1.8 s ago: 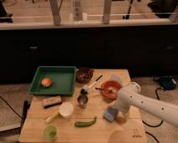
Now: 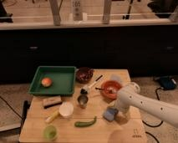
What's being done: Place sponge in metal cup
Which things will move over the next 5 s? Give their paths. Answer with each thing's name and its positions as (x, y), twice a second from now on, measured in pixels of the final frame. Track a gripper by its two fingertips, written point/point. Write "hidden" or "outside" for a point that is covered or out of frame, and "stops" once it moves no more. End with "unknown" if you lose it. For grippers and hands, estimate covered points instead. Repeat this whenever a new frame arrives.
blue and green sponge: (111, 114) (111, 114) (111, 114) (112, 115) (113, 117) (114, 117) (114, 116) (114, 114) (111, 113) (108, 112) (106, 111)
robot's right gripper: (127, 120)/(110, 109) (127, 120)/(110, 109) (127, 120)/(110, 109) (123, 118)/(114, 112) (119, 115)/(118, 114) (120, 114)/(119, 114) (121, 112)/(120, 112) (121, 110)/(119, 109) (119, 108)/(117, 107) (118, 107)/(113, 105) (114, 104)/(112, 103)

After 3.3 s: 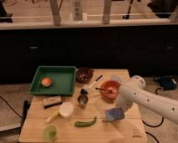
blue and green sponge: (115, 115) (112, 114) (109, 113) (107, 111) (104, 110) (101, 109) (99, 108) (96, 107) (93, 106) (91, 105) (88, 104)
robot's right gripper: (121, 111)/(119, 110) (120, 109)/(118, 108) (118, 107)/(115, 106) (116, 105)/(113, 104) (113, 103)/(110, 102) (109, 102)/(107, 101) (105, 101)/(103, 101) (102, 101)/(100, 100) (96, 100)/(94, 100) (94, 98)/(92, 98) (93, 98)/(91, 98)

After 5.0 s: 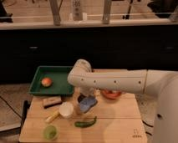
blue and green sponge: (88, 104) (88, 103) (87, 103) (87, 102) (87, 101) (87, 101) (87, 100) (86, 99) stops
robot's right gripper: (93, 98)/(91, 98) (92, 98)/(90, 98) (91, 97)/(89, 97) (91, 96)/(89, 96) (90, 96)/(89, 96) (90, 95)/(88, 95) (90, 95)/(88, 95) (91, 95)/(88, 95) (91, 94)/(88, 94) stops

